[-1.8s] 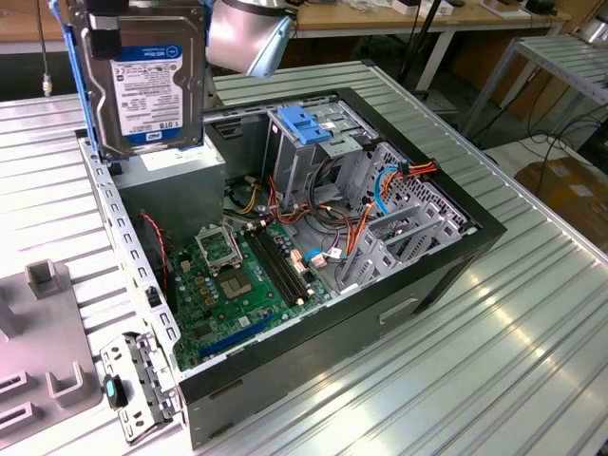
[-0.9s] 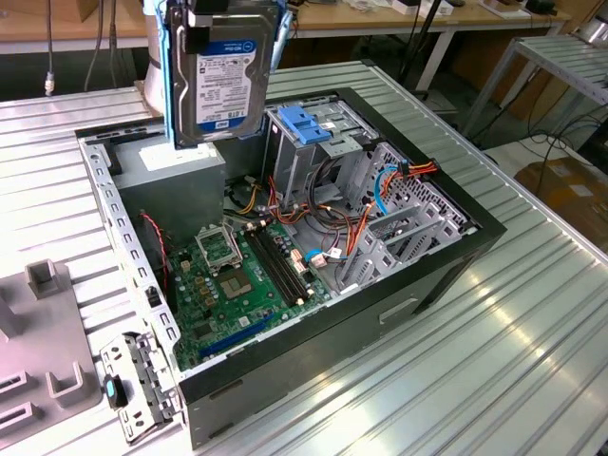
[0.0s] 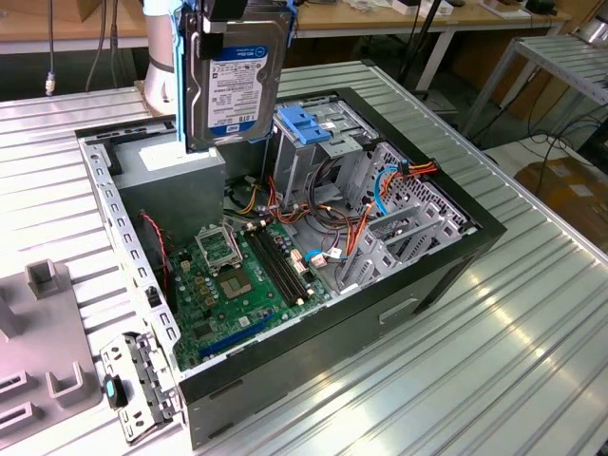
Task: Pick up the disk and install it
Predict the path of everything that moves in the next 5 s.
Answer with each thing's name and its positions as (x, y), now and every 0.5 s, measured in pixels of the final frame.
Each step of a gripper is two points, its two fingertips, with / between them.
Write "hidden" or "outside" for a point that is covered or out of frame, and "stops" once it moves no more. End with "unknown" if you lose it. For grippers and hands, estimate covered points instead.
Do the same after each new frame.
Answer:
hard disk in blue caddy: (235, 76) (235, 76) (235, 76) (237, 77) (241, 83) (247, 90) (252, 97) (256, 102) (260, 105) (263, 108) (269, 111)
gripper: (200, 44)/(212, 59) (201, 44)/(213, 59) (202, 44)/(213, 59) (203, 46)/(215, 61) (208, 51)/(219, 67) (214, 59)/(226, 75) (220, 66)/(233, 83) (227, 75)/(240, 92) (231, 80)/(245, 98) (231, 81)/(245, 98) (237, 80)/(251, 97)

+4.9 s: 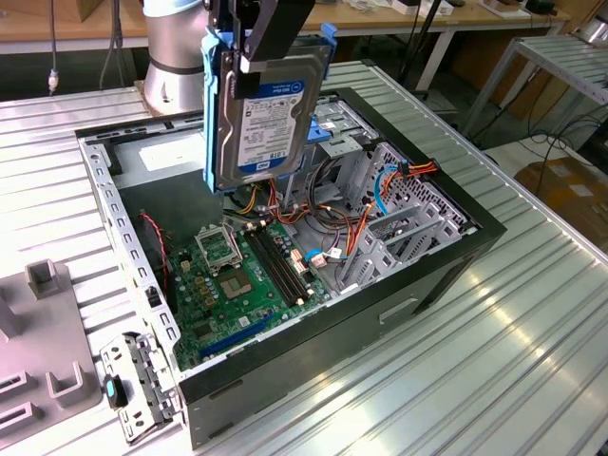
hard disk in blue caddy: (266, 111) (279, 110) (292, 110) (304, 109) (317, 108) (326, 116) (335, 123) (337, 125) (341, 124) (346, 123) (353, 125)
gripper: (235, 80)/(248, 98) (255, 77)/(269, 94) (272, 75)/(286, 91) (289, 73)/(304, 89) (292, 76)/(307, 92) (298, 82)/(314, 98) (312, 92)/(329, 109) (314, 93)/(331, 111) (315, 93)/(332, 110) (323, 92)/(339, 109) (330, 91)/(347, 108)

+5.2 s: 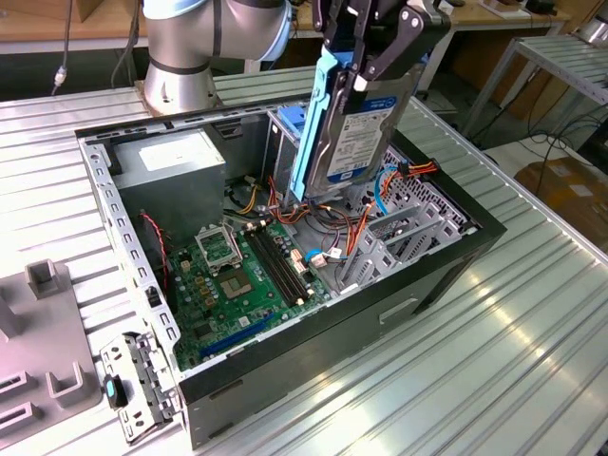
hard disk in blue caddy: (355, 126) (365, 133) (375, 141) (382, 143) (388, 142) (394, 141) (399, 140) (405, 139) (410, 138) (415, 137) (420, 136)
gripper: (333, 94)/(350, 111) (346, 104)/(363, 121) (358, 111)/(376, 129) (366, 112)/(385, 130) (372, 111)/(390, 129) (379, 110)/(397, 127) (385, 110)/(403, 126) (390, 109)/(409, 125) (396, 108)/(415, 124) (402, 107)/(421, 123) (408, 106)/(426, 122)

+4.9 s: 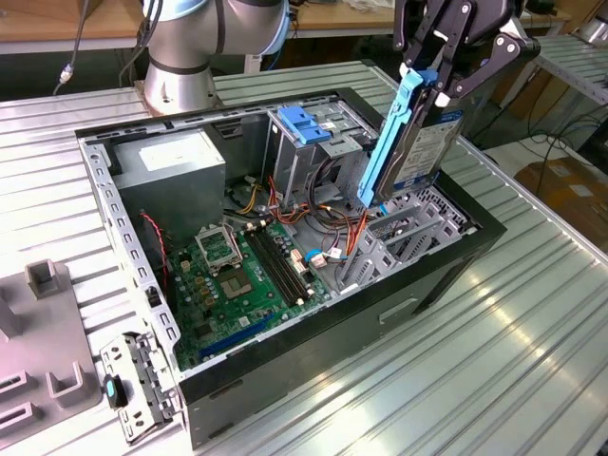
hard disk in blue caddy: (419, 136) (423, 135) (427, 137) (431, 142) (432, 148) (432, 151) (431, 153) (429, 156) (427, 160) (426, 163) (425, 168)
gripper: (407, 107)/(425, 122) (413, 106)/(432, 122) (416, 107)/(435, 122) (420, 110)/(439, 125) (425, 120)/(444, 136) (424, 122)/(443, 137) (424, 122)/(443, 138) (422, 127)/(440, 143) (421, 132)/(439, 148) (420, 135)/(438, 151) (419, 140)/(437, 156)

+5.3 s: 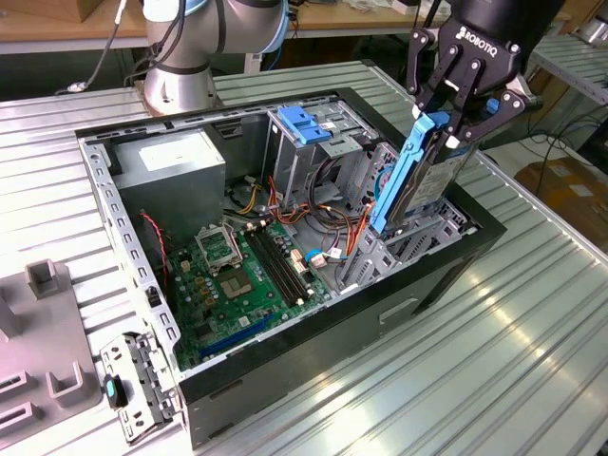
hard disk in blue caddy: (425, 170) (424, 172) (424, 173) (424, 174) (423, 175) (422, 176) (422, 176) (422, 176) (422, 178) stops
gripper: (419, 142)/(437, 158) (418, 144)/(436, 160) (419, 145)/(436, 161) (418, 147)/(436, 163) (418, 148)/(435, 164) (417, 149)/(435, 165) (417, 149)/(434, 165) (416, 150)/(433, 166) stops

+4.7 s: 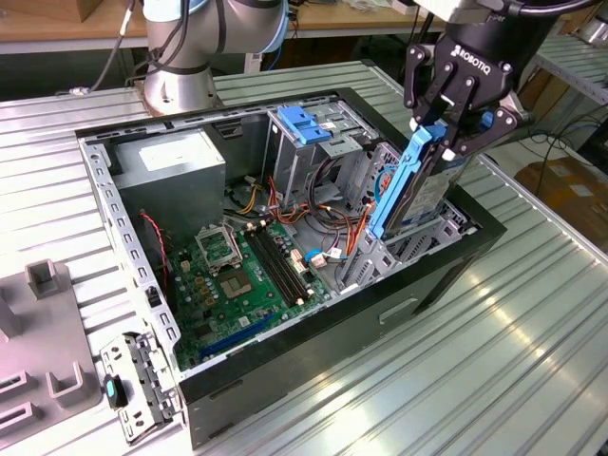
hard disk in blue caddy: (422, 180) (420, 183) (419, 186) (417, 188) (414, 192) (407, 207) (392, 240) (389, 248) stops
gripper: (415, 153)/(432, 169) (414, 154)/(431, 170) (413, 156)/(430, 172) (412, 160)/(428, 176) (409, 164)/(426, 180) (408, 168)/(424, 183) (406, 165)/(427, 185) (405, 171)/(423, 188) (412, 186)/(415, 189) (417, 191)/(418, 192) (421, 194)/(421, 194)

